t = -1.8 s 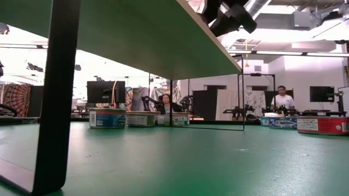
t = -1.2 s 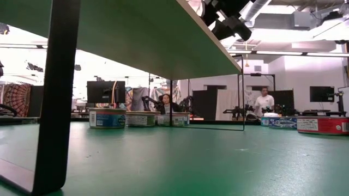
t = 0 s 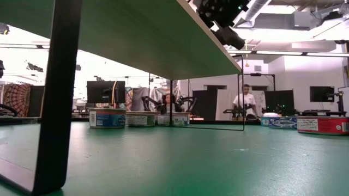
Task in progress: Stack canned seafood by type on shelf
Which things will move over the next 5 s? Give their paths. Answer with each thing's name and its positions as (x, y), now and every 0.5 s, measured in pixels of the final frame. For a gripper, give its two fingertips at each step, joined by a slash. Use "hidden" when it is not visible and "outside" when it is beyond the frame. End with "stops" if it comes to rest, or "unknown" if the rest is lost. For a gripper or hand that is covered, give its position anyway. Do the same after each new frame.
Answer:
dark blue patterned tuna can: (283, 122) (283, 122) (283, 122) (283, 122) (283, 122) (283, 122) (283, 122) (283, 122) (283, 122) (278, 123) (271, 123)
robot's left gripper: (175, 47)/(176, 42) (174, 45)/(176, 39) (178, 34)/(180, 29) (173, 32)/(175, 28) (172, 34)/(174, 30) (174, 31)/(175, 27) (174, 29)/(175, 24) (164, 28)/(165, 24) (150, 47)/(152, 43) (144, 34)/(145, 30) (143, 36)/(145, 33)
robot's right gripper: (201, 55)/(194, 43) (203, 55)/(196, 42) (203, 53)/(197, 42) (198, 51)/(194, 40) (198, 53)/(193, 42) (202, 54)/(195, 40) (206, 54)/(196, 38) (222, 40)/(220, 29) (242, 73)/(251, 74) (263, 95)/(275, 95) (280, 112)/(290, 110)

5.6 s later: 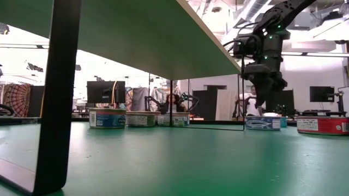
dark blue patterned tuna can: (263, 123) (263, 123) (263, 122) (260, 119) (256, 116) (254, 107) (252, 88) (251, 69) (238, 39) (217, 2) hidden
robot's left gripper: (143, 37)/(144, 34) (142, 36)/(144, 33) (143, 35)/(144, 32) (143, 35)/(145, 31) (143, 34)/(145, 31) (143, 33)/(145, 30) (140, 33)/(141, 29) (136, 30)/(138, 26) (145, 24)/(147, 18) outside outside
robot's right gripper: (260, 105)/(268, 107) (274, 115)/(282, 118) (280, 120)/(281, 120) (286, 111)/(287, 111) (250, 98)/(261, 100) (241, 100)/(257, 100) (248, 114)/(258, 113) (248, 90)/(253, 90) (245, 22)/(245, 27) outside (203, 25)/(199, 17)

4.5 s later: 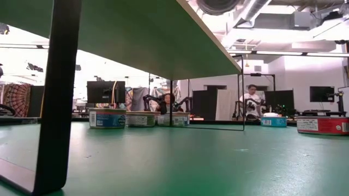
robot's left gripper: outside outside outside (136, 35)/(139, 29) (129, 73)/(131, 71) (125, 99)/(128, 97) (120, 112)/(127, 108) (122, 111)/(122, 111) (106, 107)/(106, 107) (111, 86)/(115, 84) (123, 90)/(123, 90)
robot's right gripper: outside (203, 25)/(199, 17) (201, 26)/(195, 13) outside (246, 4)/(254, 16) (237, 25)/(247, 34) (233, 23)/(244, 33) (233, 23)/(243, 32) (230, 21)/(241, 31) (230, 19)/(240, 31) (226, 15)/(237, 28)

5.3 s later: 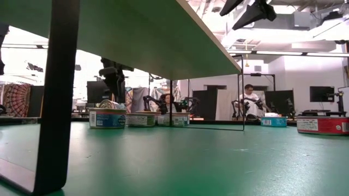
pink seafood can: (109, 112) (105, 112) (101, 112) (99, 111) (99, 111) (99, 111) (99, 111) (99, 111) (98, 110) (121, 66) (151, 42)
robot's left gripper: (123, 95)/(120, 95) (123, 96)/(120, 97) (122, 102)/(119, 103) (114, 100)/(110, 98) (109, 84)/(116, 84) (105, 89)/(121, 90) (98, 96)/(114, 101) (93, 108)/(111, 110) (100, 106)/(109, 107) (123, 63)/(127, 63) (157, 12)/(157, 13)
robot's right gripper: (223, 18)/(234, 30) (206, 25)/(219, 38) (203, 21)/(215, 35) (203, 20)/(215, 34) (203, 14)/(214, 29) (203, 13)/(214, 28) (203, 13)/(214, 29) (203, 13)/(214, 29) (203, 14)/(214, 29) outside/(225, 15) (228, 8)/(237, 22)

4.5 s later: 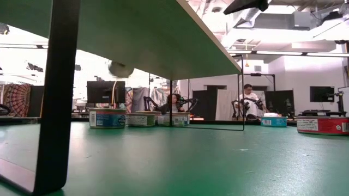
pink seafood can: (121, 66) (151, 42) (182, 18) (195, 10) (195, 12) (195, 13) (195, 18) stops
robot's left gripper: (123, 63)/(127, 63) (157, 12)/(157, 13) (186, 4)/(185, 11) (195, 12)/(192, 21) (192, 11)/(188, 22) (192, 13)/(187, 20) (192, 13)/(187, 18) outside (166, 28)/(167, 13) (135, 79)/(144, 68) (114, 98)/(121, 91)
robot's right gripper: outside/(225, 15) (228, 8)/(237, 22) (232, 10)/(242, 25) (229, 8)/(239, 23) (228, 7)/(239, 22) (228, 7)/(239, 22) (228, 6)/(238, 22) (234, 8)/(245, 23) (254, 31)/(265, 42) (252, 47)/(262, 62) (248, 59)/(261, 70)

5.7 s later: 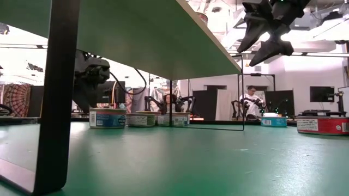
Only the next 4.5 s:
gold can with blue label: (107, 119) (103, 112) (95, 109) (89, 110) (89, 111) (89, 111) (90, 107) hidden hidden (193, 2)
robot's left gripper: (93, 109)/(99, 105) (97, 113)/(101, 110) (88, 116)/(88, 116) (90, 86)/(94, 83) (89, 91)/(104, 85) (85, 102)/(99, 101) (92, 98)/(100, 99) (138, 27)/(138, 29) outside outside/(189, 5)
robot's right gripper: (240, 53)/(251, 65) (241, 51)/(251, 64) (241, 46)/(250, 60) stops

